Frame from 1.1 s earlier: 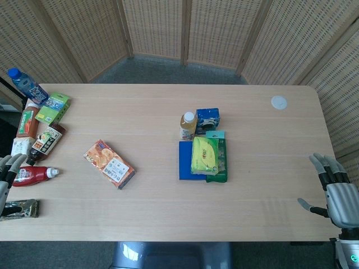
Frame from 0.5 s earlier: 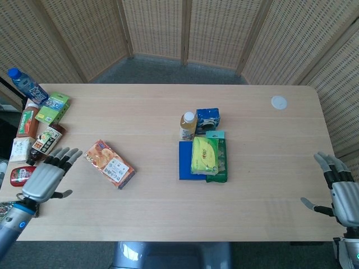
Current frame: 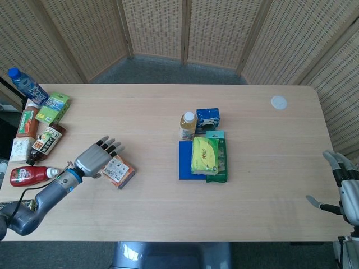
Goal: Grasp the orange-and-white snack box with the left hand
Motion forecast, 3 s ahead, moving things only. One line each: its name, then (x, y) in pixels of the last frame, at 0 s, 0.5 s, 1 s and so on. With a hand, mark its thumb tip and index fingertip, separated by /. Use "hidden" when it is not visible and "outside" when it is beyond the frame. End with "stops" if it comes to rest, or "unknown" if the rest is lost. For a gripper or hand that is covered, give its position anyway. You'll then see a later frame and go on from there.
orange-and-white snack box: (109, 164) (110, 165) (110, 165) (110, 165) (110, 165) (111, 132) (122, 106)
left robot hand: (100, 175)/(124, 147) (105, 176)/(130, 150) (104, 176)/(128, 153) (104, 175)/(127, 157) (105, 174)/(126, 160) (107, 145)/(130, 126) (116, 123)/(144, 100)
right robot hand: (306, 196)/(323, 152) (311, 194)/(331, 150) stops

